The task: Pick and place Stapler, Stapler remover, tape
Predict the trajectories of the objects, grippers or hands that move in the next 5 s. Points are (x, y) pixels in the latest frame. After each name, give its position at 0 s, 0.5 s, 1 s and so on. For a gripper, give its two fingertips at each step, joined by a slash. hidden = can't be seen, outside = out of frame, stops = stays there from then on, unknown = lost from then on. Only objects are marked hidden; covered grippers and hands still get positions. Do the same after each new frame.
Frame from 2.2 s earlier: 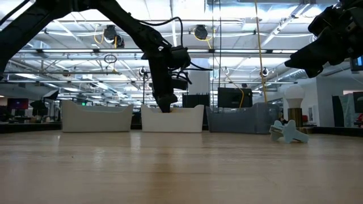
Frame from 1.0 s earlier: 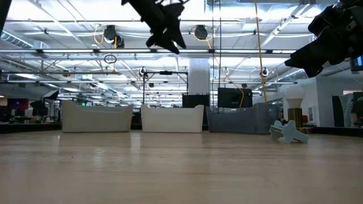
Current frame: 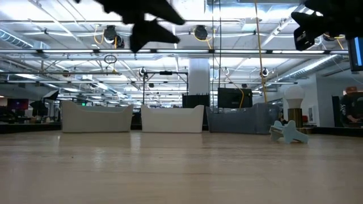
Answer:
robot's left gripper: (182, 38)/(185, 21) (131, 31)/(128, 14) (99, 44)/(93, 31) (89, 57)/(83, 45) (90, 59)/(84, 48) stops
robot's right gripper: (303, 7)/(292, 17) outside/(286, 3) outside outside outside outside outside outside outside outside outside

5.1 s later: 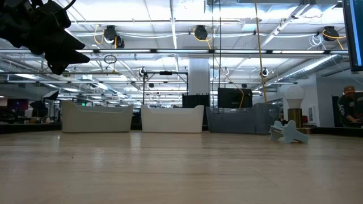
green tape roll: hidden hidden (311, 6) (266, 16) (225, 28) (201, 46) (190, 73) (188, 87) (187, 99) (187, 104) (187, 105)
robot's left gripper: (89, 60)/(84, 48) (89, 60)/(84, 48) (89, 61)/(83, 49) (89, 60)/(84, 49) (92, 61)/(87, 51) (92, 62)/(88, 52) (92, 62)/(88, 52) (92, 62)/(88, 52) (93, 62)/(89, 53) stops
robot's right gripper: outside outside (311, 23)/(313, 28) (239, 12)/(239, 16) (223, 32)/(224, 34) (200, 50)/(201, 52) (190, 77)/(191, 77) (182, 88)/(183, 88) (187, 103)/(187, 102) stops

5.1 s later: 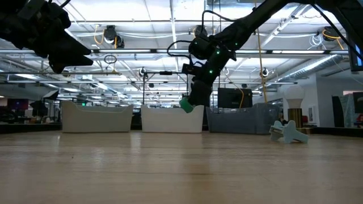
robot's right gripper: (187, 105)/(188, 104) (185, 110)/(185, 108) (184, 74)/(184, 72) (226, 35)/(225, 37) (279, 61)/(276, 63) (294, 112)/(285, 112) (282, 121)/(275, 121) (281, 122)/(273, 124) (280, 122)/(274, 124) (279, 124)/(276, 125) (279, 130)/(277, 131)

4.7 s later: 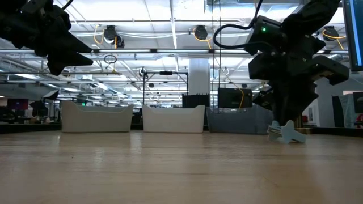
light blue staple remover: (286, 133) (284, 133) (284, 133) (284, 133) (284, 133) (283, 133) (270, 124) (240, 103) (215, 81) (222, 68) (242, 76)
robot's right gripper: (283, 131)/(280, 132) (279, 130)/(277, 131) (276, 121)/(270, 123) (277, 125)/(271, 126) (274, 126)/(271, 127) (271, 125)/(270, 126) (266, 125)/(266, 126) (236, 96)/(236, 96) (211, 71)/(211, 71) (219, 60)/(219, 60) (242, 65)/(242, 65)

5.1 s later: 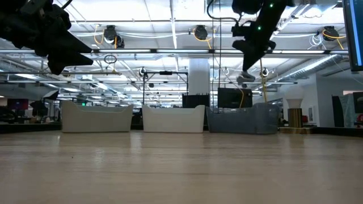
light blue staple remover: (246, 78) (247, 101) hidden hidden hidden hidden hidden hidden hidden hidden hidden
robot's right gripper: (245, 69)/(245, 69) (246, 92)/(246, 92) (244, 107)/(244, 107) (244, 108)/(244, 108) (231, 106)/(231, 106) (230, 116)/(230, 116) (230, 117)/(230, 116) (224, 81)/(225, 81) (275, 19)/(273, 25) outside/(358, 13) outside

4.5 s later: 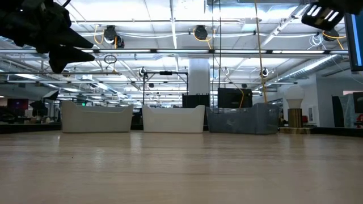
robot's right gripper: outside/(358, 13) outside outside outside outside outside outside outside outside outside outside

